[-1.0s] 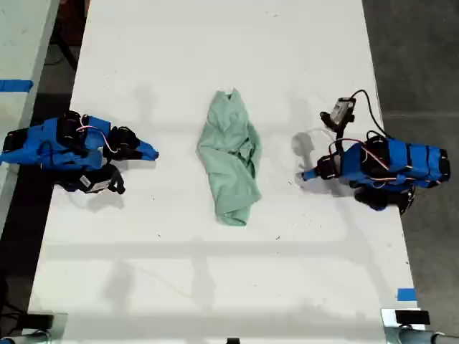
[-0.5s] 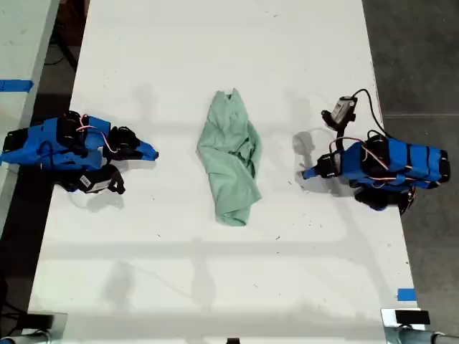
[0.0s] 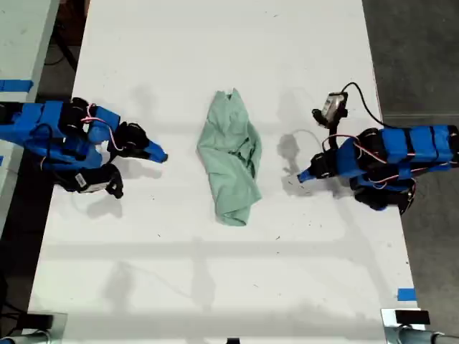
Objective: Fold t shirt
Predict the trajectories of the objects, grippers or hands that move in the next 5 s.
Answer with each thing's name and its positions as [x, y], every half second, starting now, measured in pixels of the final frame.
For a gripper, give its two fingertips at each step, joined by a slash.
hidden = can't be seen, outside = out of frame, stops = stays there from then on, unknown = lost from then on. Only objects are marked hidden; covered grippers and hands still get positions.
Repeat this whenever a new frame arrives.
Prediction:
green t-shirt: [230, 158] [230, 158] [230, 158] [230, 158] [229, 158] [227, 161] [227, 139] [227, 117] [228, 116] [223, 120] [223, 120]
robot's left gripper: [167, 162]/[167, 162] [210, 169]/[224, 170] [216, 179]/[230, 181] [219, 183]/[219, 183] [218, 183]/[218, 184] [221, 188]/[221, 188] [215, 138]/[215, 138] [206, 99]/[206, 99] [209, 93]/[220, 92] [187, 75]/[200, 72] [153, 122]/[153, 121]
robot's right gripper: [302, 178]/[301, 178] [259, 190]/[245, 194] [261, 194]/[246, 199] [260, 194]/[247, 199] [247, 196]/[244, 196] [242, 196]/[240, 197] [233, 145]/[232, 146] [244, 101]/[242, 101] [260, 106]/[249, 108] [280, 99]/[259, 102] [316, 141]/[307, 142]

